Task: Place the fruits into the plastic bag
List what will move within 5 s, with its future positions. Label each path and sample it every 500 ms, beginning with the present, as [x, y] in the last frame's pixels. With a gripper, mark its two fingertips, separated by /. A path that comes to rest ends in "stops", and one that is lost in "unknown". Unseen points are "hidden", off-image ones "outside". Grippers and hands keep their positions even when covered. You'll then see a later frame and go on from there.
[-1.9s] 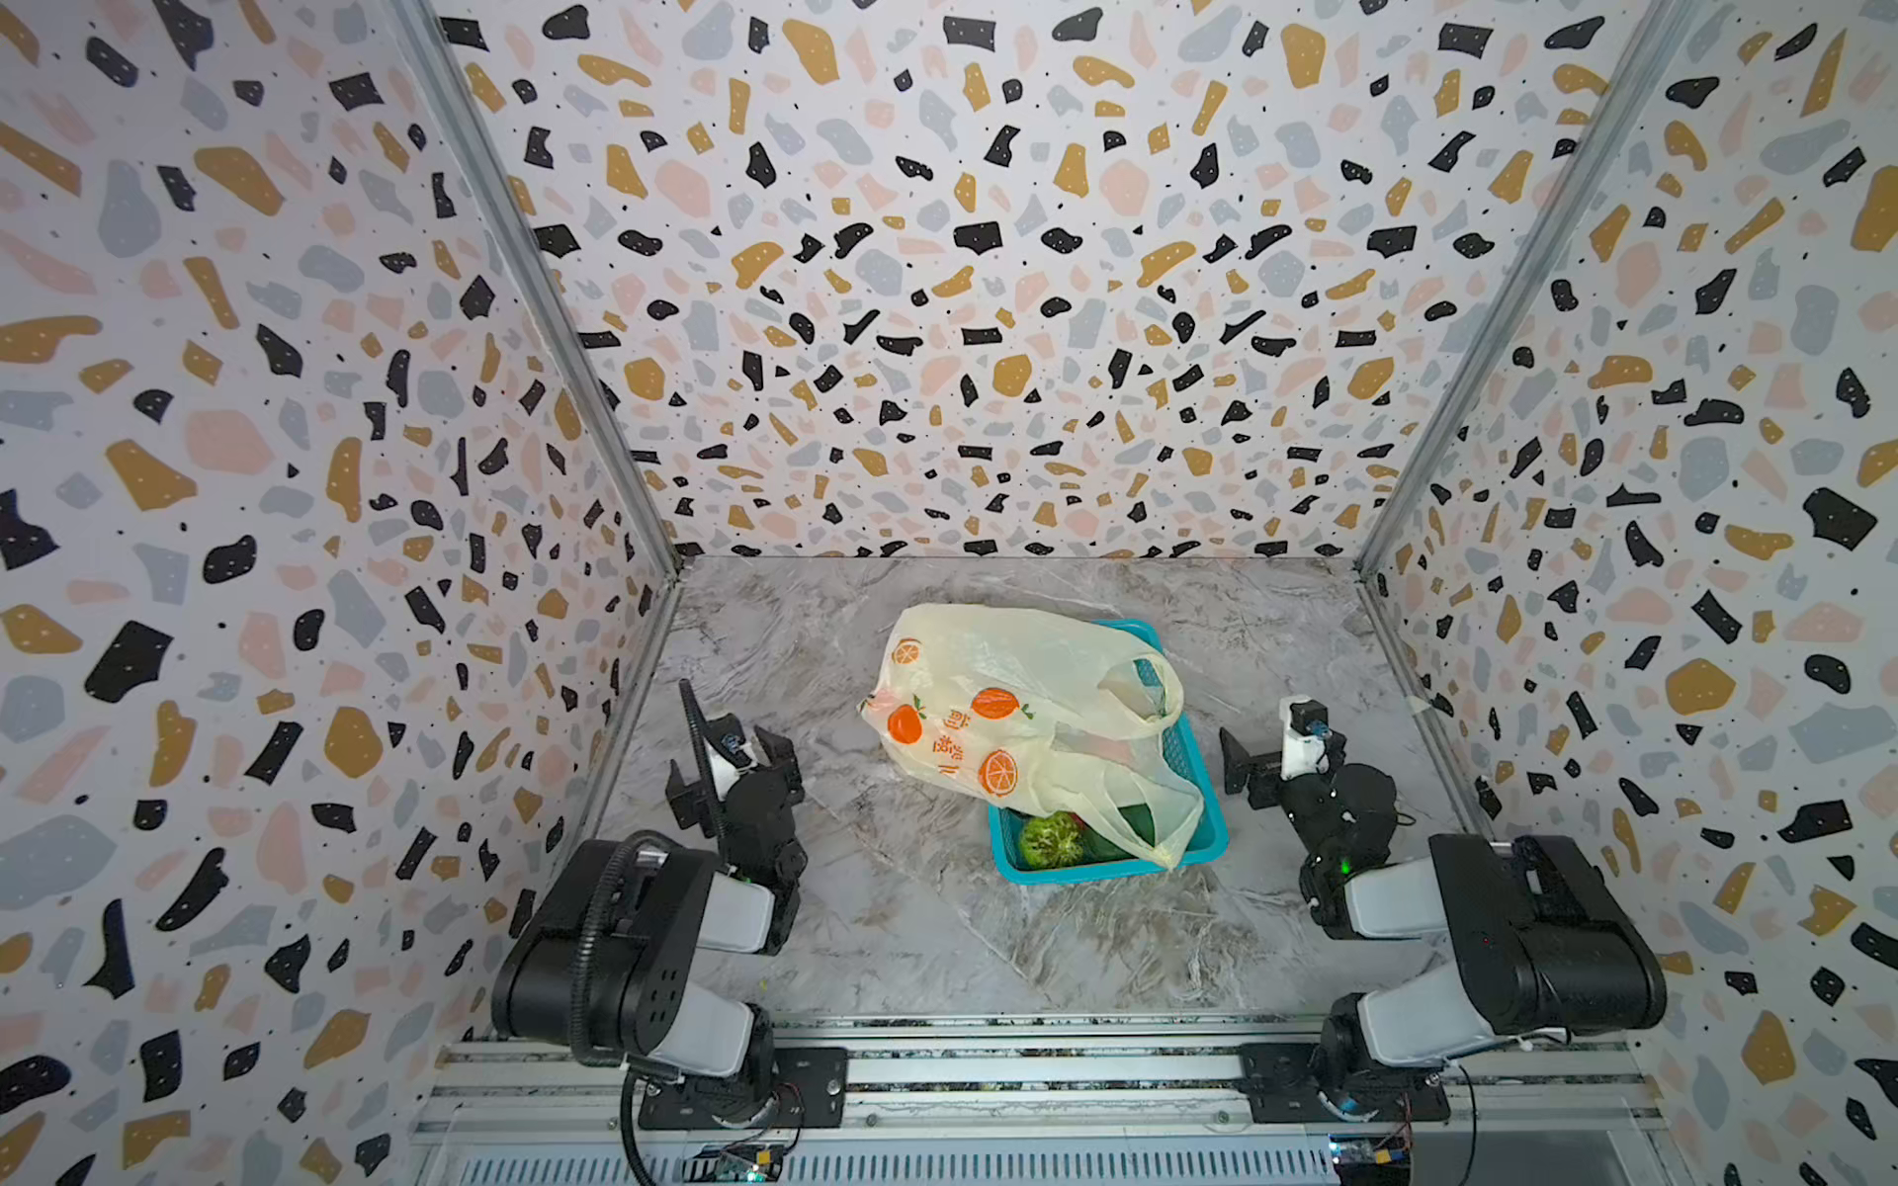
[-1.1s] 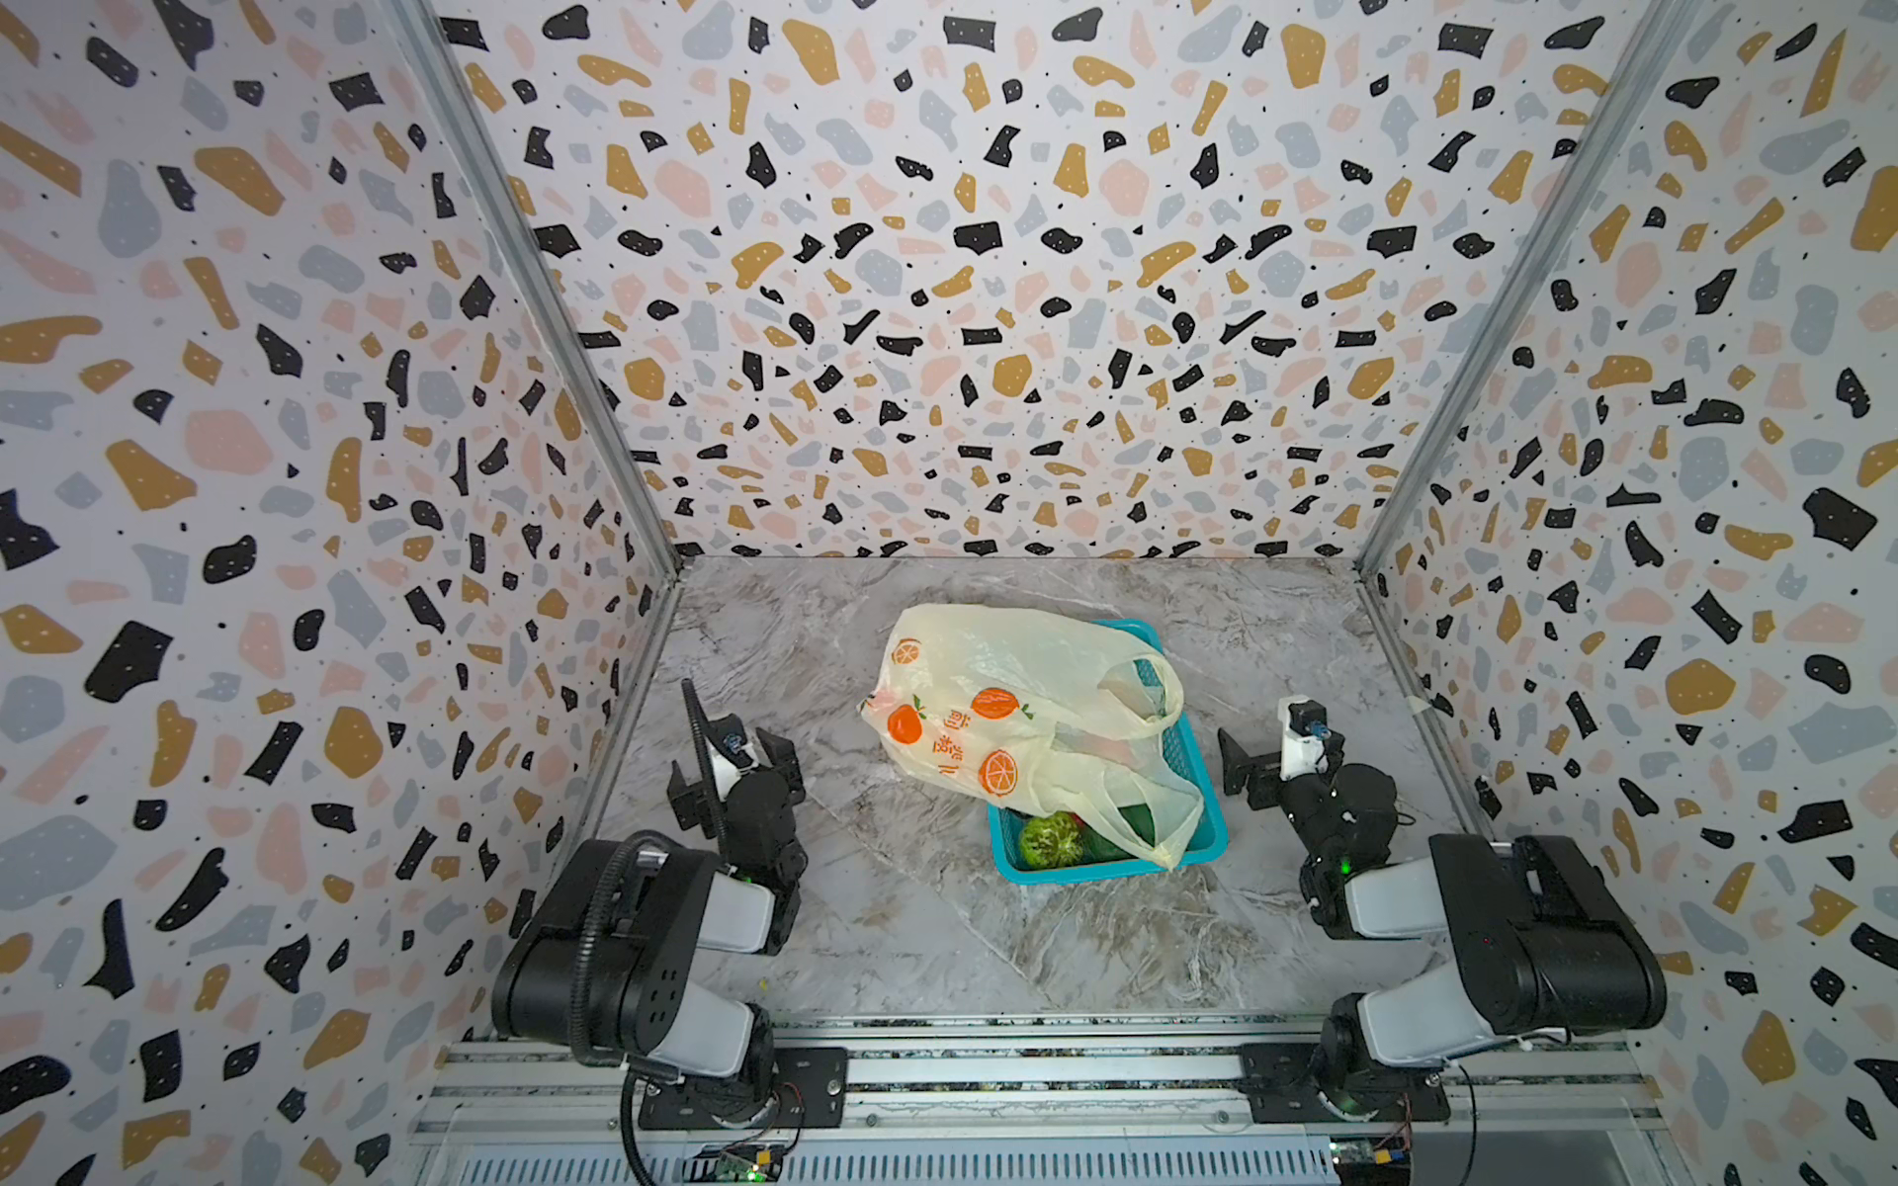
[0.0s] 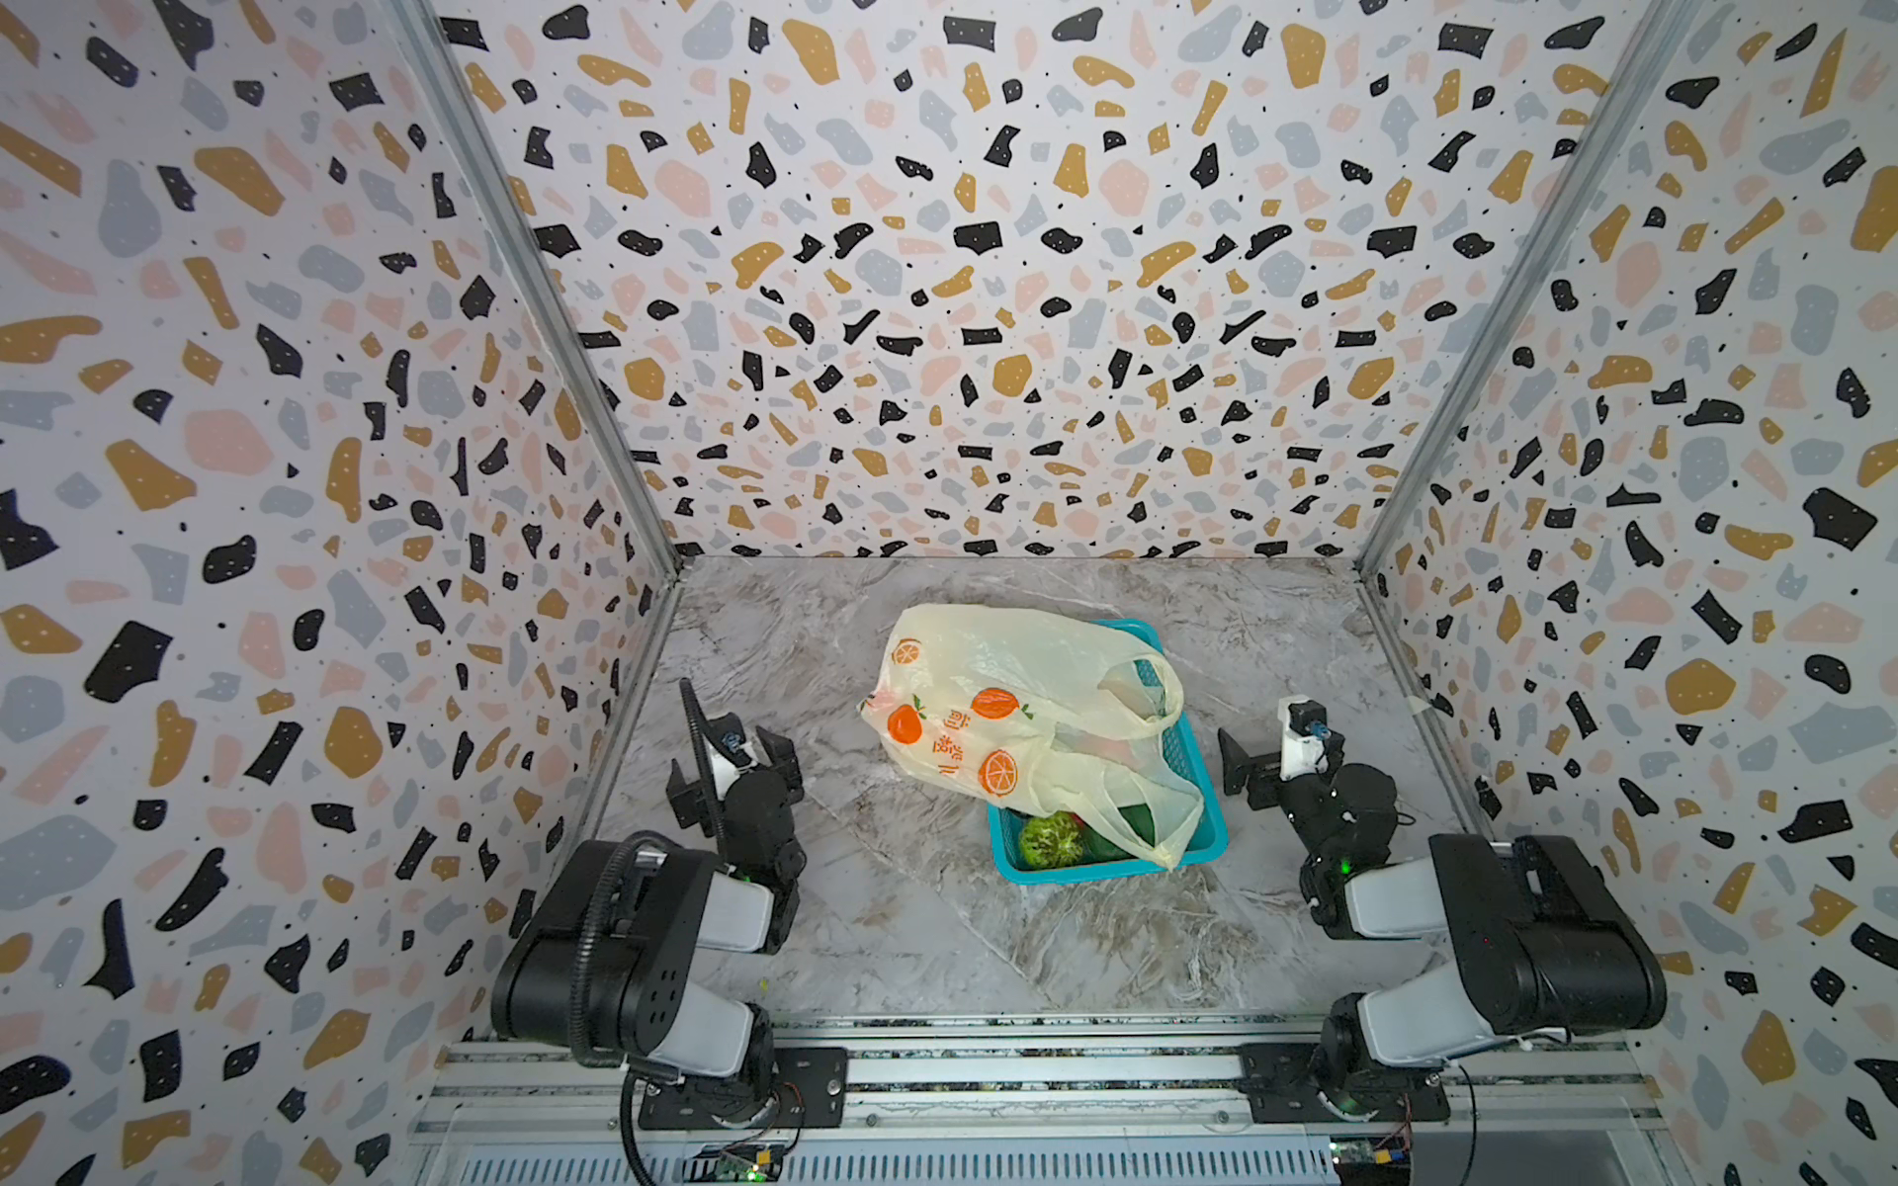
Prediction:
left gripper: [682, 780]/[780, 741] [731, 659]/[797, 650] [1017, 753]/[1059, 783] [1112, 795]/[1148, 831] [1109, 775]/[1134, 800] [1020, 735]/[1034, 747] [956, 707]/[968, 716] [941, 705]/[953, 714] [946, 714]/[958, 723] [951, 729]/[963, 738] [957, 744]/[969, 753]
right gripper: [1222, 732]/[1323, 735] [1242, 668]/[1328, 676] [1224, 684]/[1300, 688] [1219, 693]/[1293, 694] [1212, 696]/[1282, 696] [1187, 690]/[1239, 692] [1093, 688]/[1147, 681] [1064, 707]/[1113, 684] [1064, 694]/[1085, 680] [1052, 665]/[1068, 654] [1040, 637]/[1050, 628]

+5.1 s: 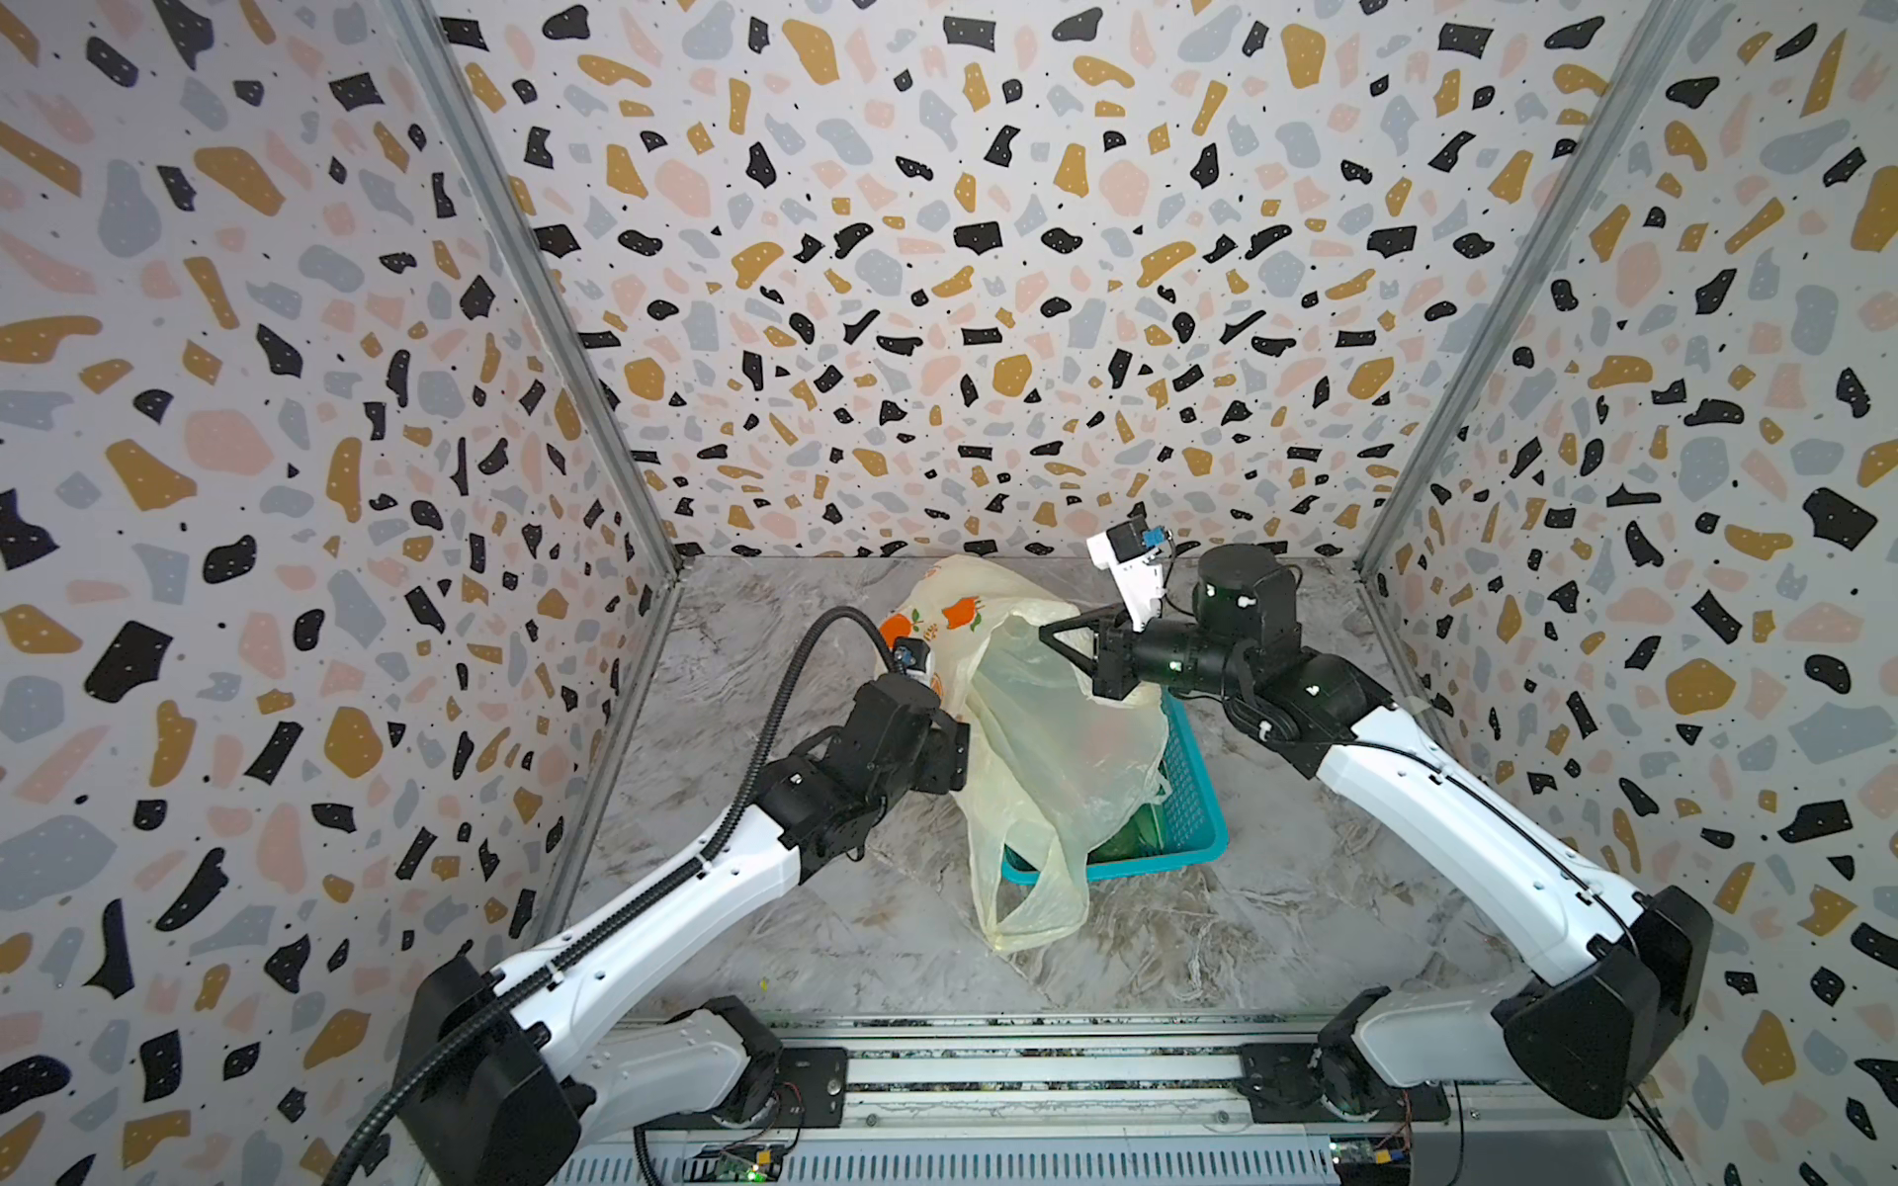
pale yellow plastic bag: [1041, 738] [1032, 697] [1005, 713] [991, 734] [968, 745] [959, 735] [958, 725] stops
left gripper: [958, 747]/[970, 756] [949, 697]/[961, 706] [913, 753]/[925, 762] [907, 783]/[919, 792] [885, 793]/[895, 802] [888, 792]/[897, 801] stops
right gripper: [1038, 632]/[1047, 623] [1053, 608]/[1062, 599] [995, 589]/[1004, 579] [958, 597]/[977, 580] [913, 609]/[956, 579] [1097, 578]/[1151, 569] [1109, 707]/[1149, 680] [1090, 750]/[1129, 717] [1078, 761]/[1120, 726] [1074, 766]/[1117, 731] [1093, 755]/[1125, 722]

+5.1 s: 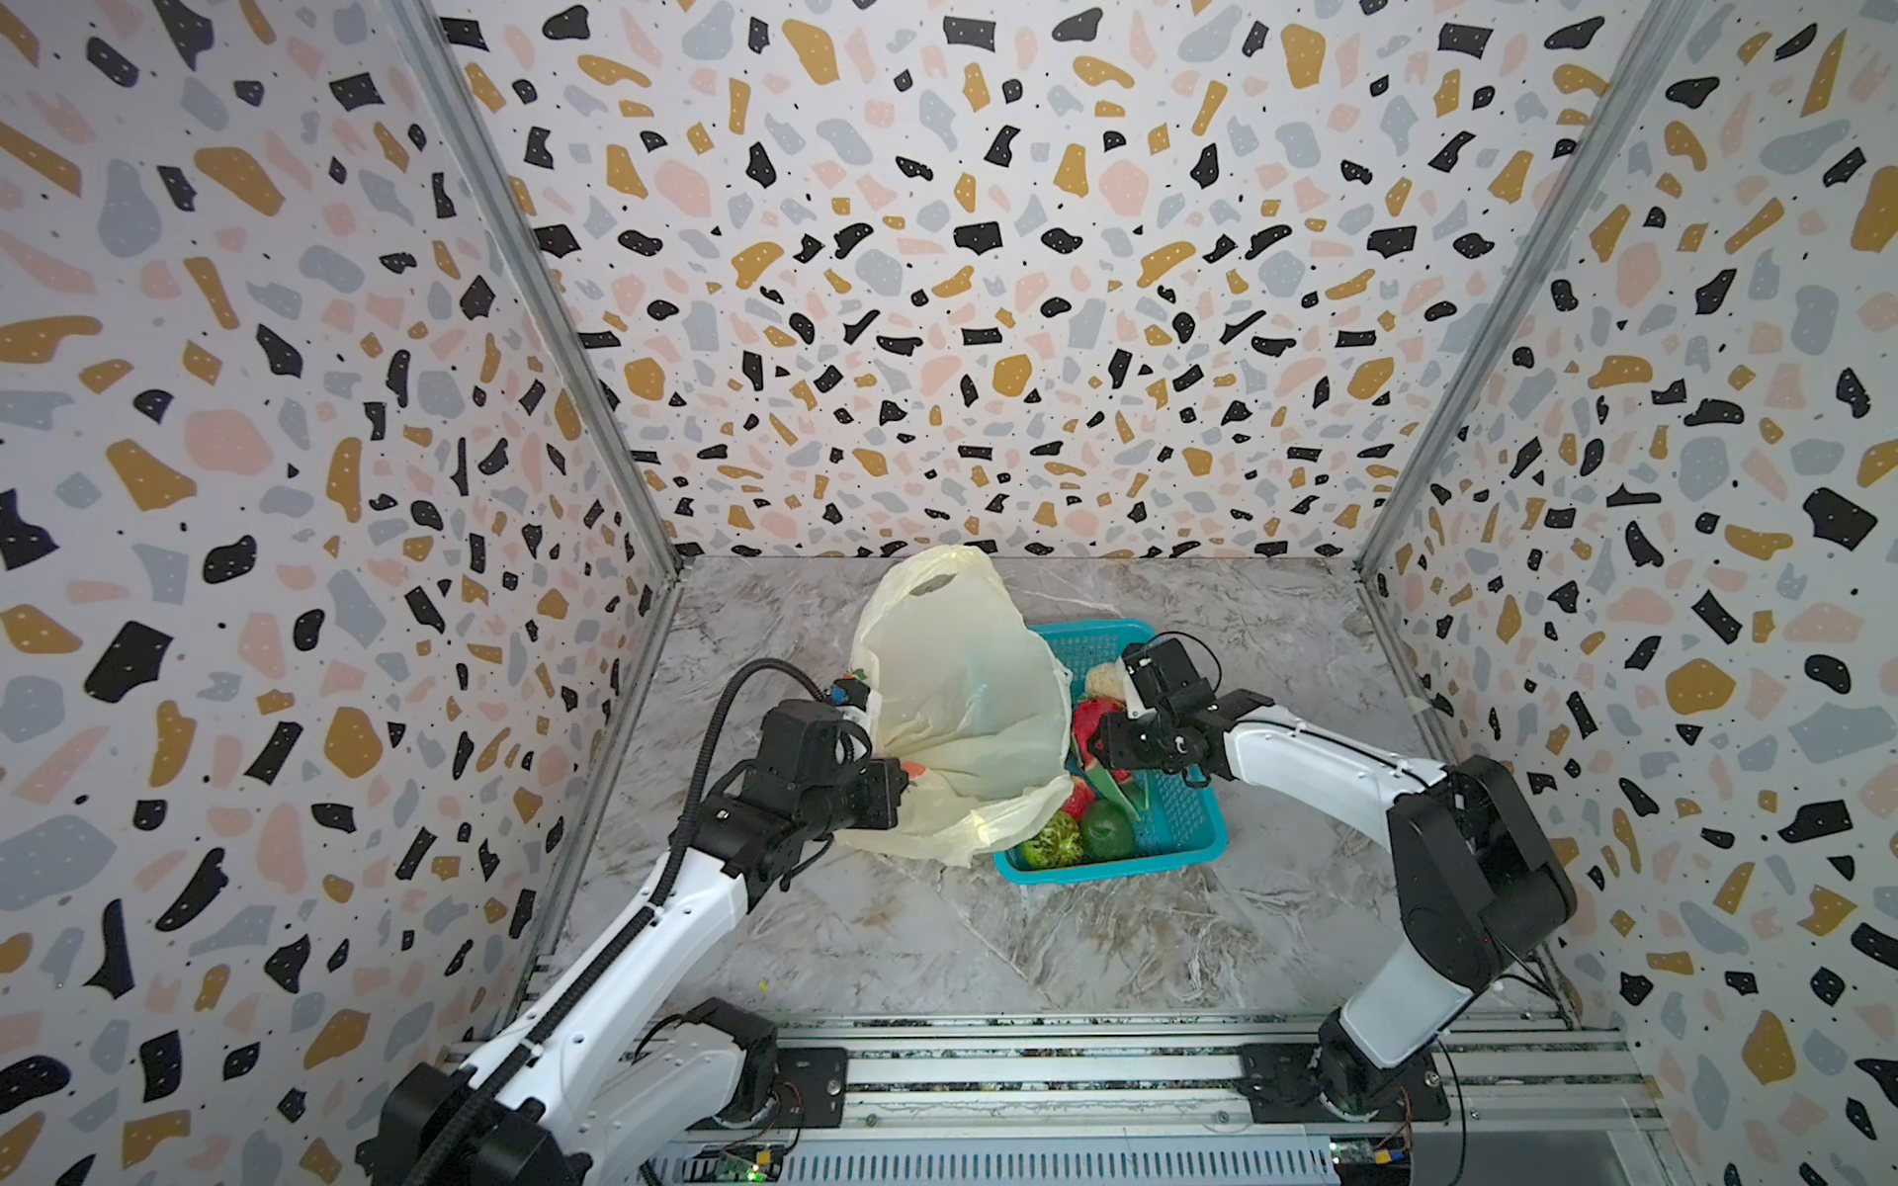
red dragon fruit: [1106, 747] [1100, 723] [1115, 640] [1021, 660] [943, 680] [931, 698] [918, 716] [909, 726] [906, 732] stops
dark green avocado: [1109, 830] [1109, 830] [1145, 804] [1135, 805] [1127, 807] [1128, 808] stops
right gripper: [1097, 753]/[1127, 720] [1091, 729]/[1121, 700] [1106, 649]/[1142, 623] [1019, 676]/[1054, 644] [944, 700]/[980, 665] [920, 717]/[957, 682] [896, 734]/[934, 699] stops

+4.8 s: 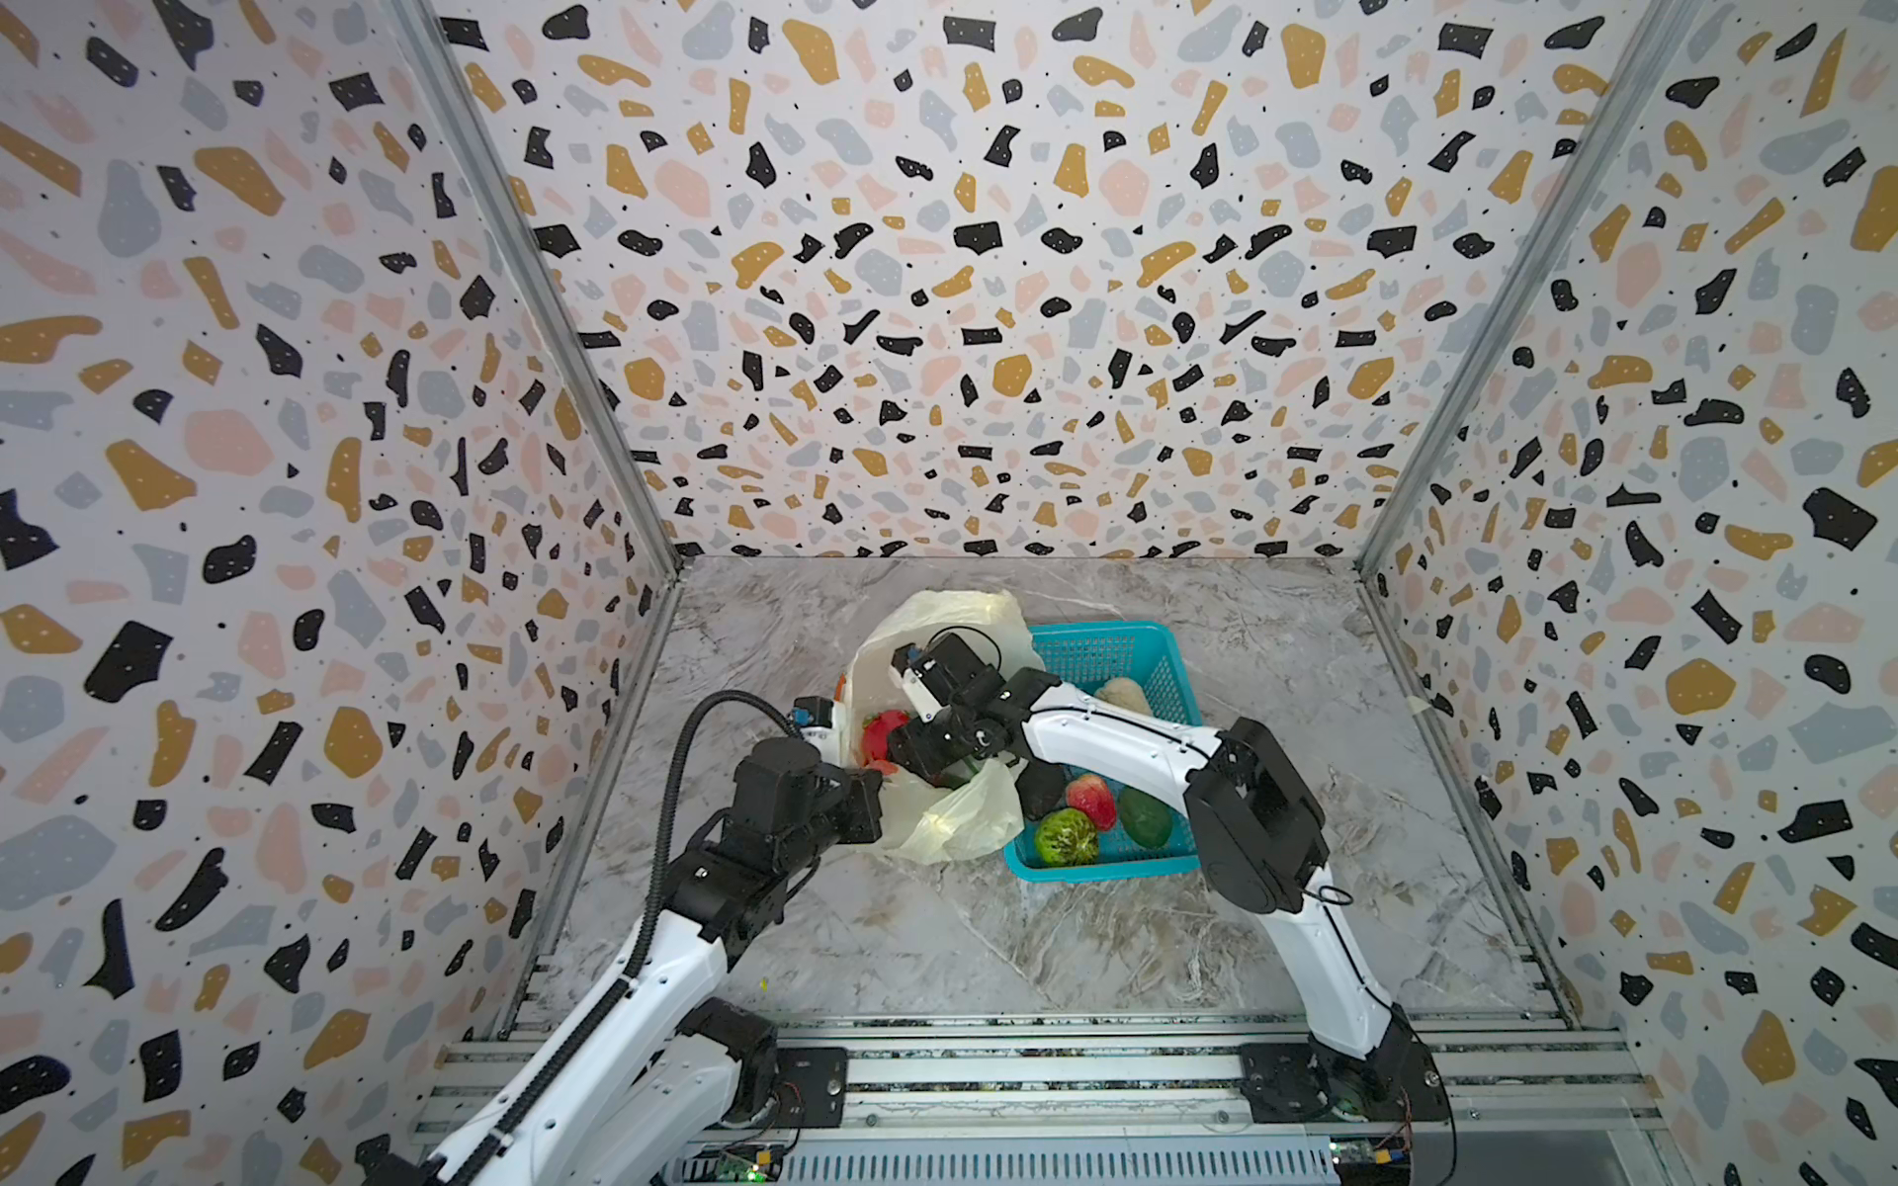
dark green avocado: [1142, 809] [1145, 809] [1145, 809] [1145, 809] [1145, 809] [1145, 812] [1145, 815] [1143, 814] [1087, 754] [982, 715] [918, 755]
right gripper: [887, 756]/[928, 723] [902, 726]/[946, 688] [957, 729]/[1001, 690] [1069, 698]/[1111, 672] [1129, 703]/[1169, 681] [1118, 762]/[1160, 745] [1118, 804]/[1167, 799] [1120, 811]/[1167, 805] [1069, 766]/[1110, 746] [967, 739]/[1006, 706] [899, 775]/[939, 741]

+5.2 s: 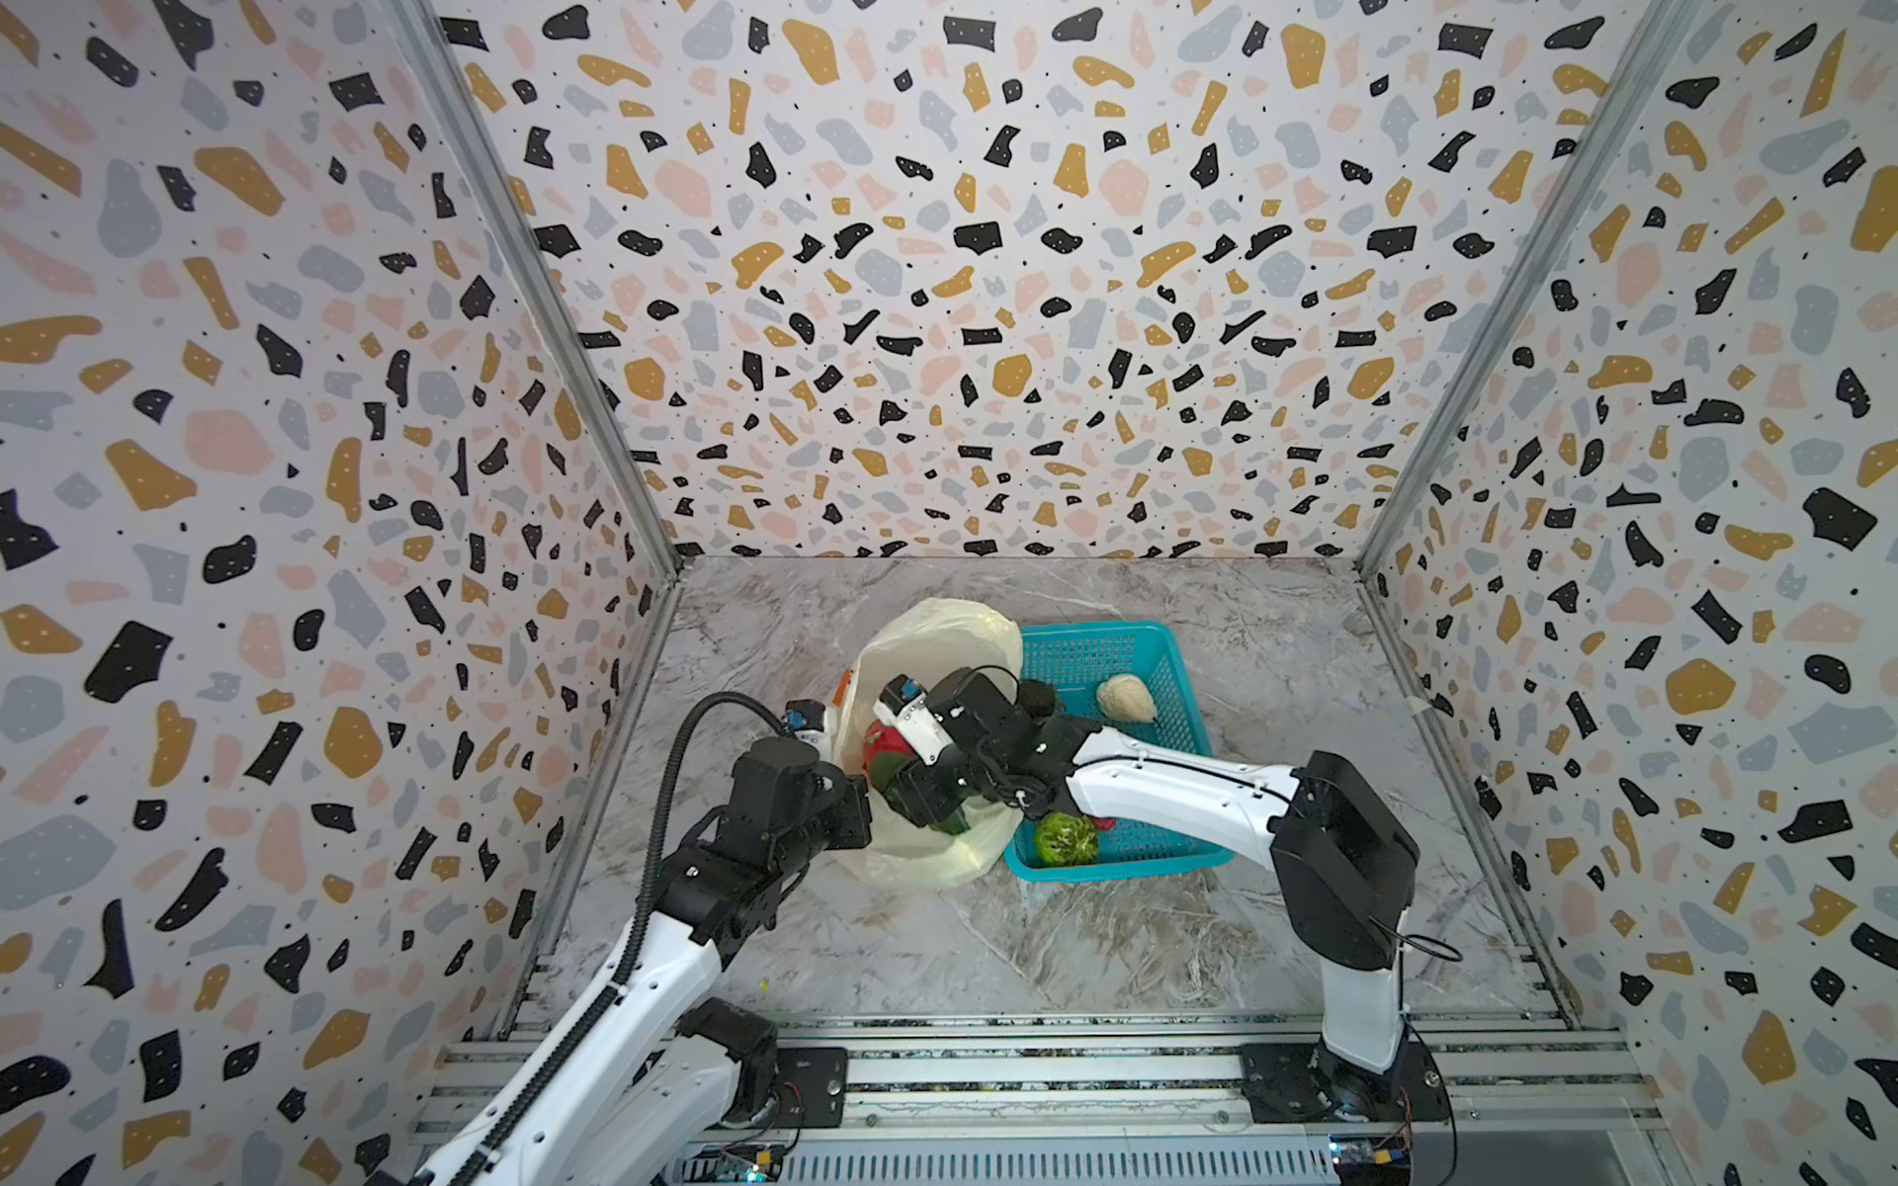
pale yellow plastic bag: [931, 741] [937, 771] stops
small red and yellow fruit: [1088, 801] hidden [1088, 801] [1088, 801] [1088, 801] [1093, 808] [1097, 815] hidden [949, 783] hidden [946, 845]
right gripper: [884, 798]/[925, 765] [881, 833]/[922, 801] [903, 781]/[952, 744] [985, 776]/[1031, 742] [1081, 782]/[1123, 754] [1087, 802]/[1128, 778] [1073, 810]/[1114, 789] [1068, 753]/[1106, 732] [931, 804]/[973, 774] [914, 845]/[955, 821] [921, 816]/[970, 786]

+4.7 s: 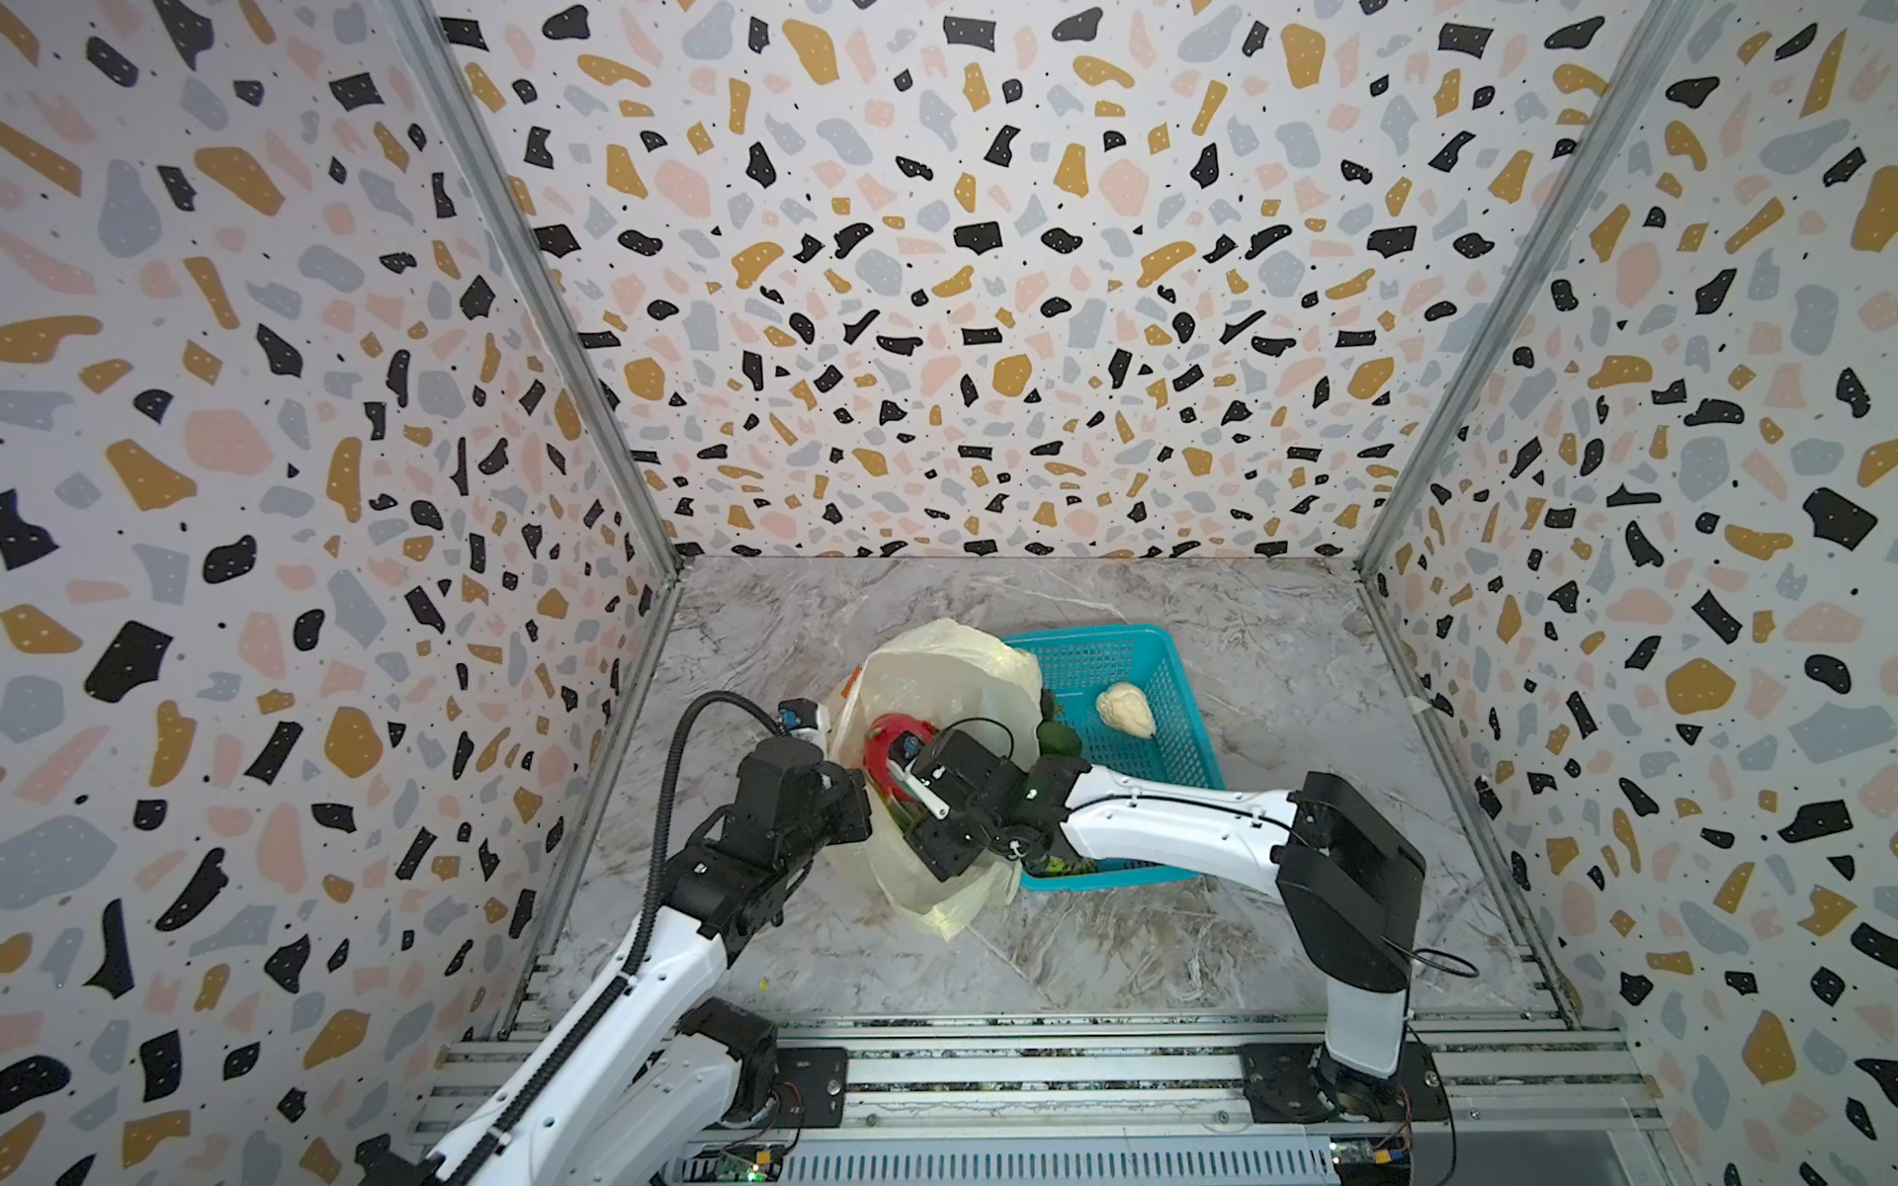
bumpy light green fruit: [1056, 848] [1059, 848] [1061, 848] [1058, 848] [1058, 844] [1065, 826] [1052, 790] [998, 757] [950, 773] [955, 783] [960, 800]
right gripper: [910, 848]/[958, 821] [928, 795]/[979, 762] [1043, 769]/[1091, 747] [1056, 809]/[1106, 791] [1037, 846]/[1085, 828] [1044, 833]/[1090, 812] [1030, 804]/[1075, 777] [974, 778]/[1021, 745] [926, 783]/[970, 752] [929, 789]/[979, 757] [944, 748]/[1001, 717]

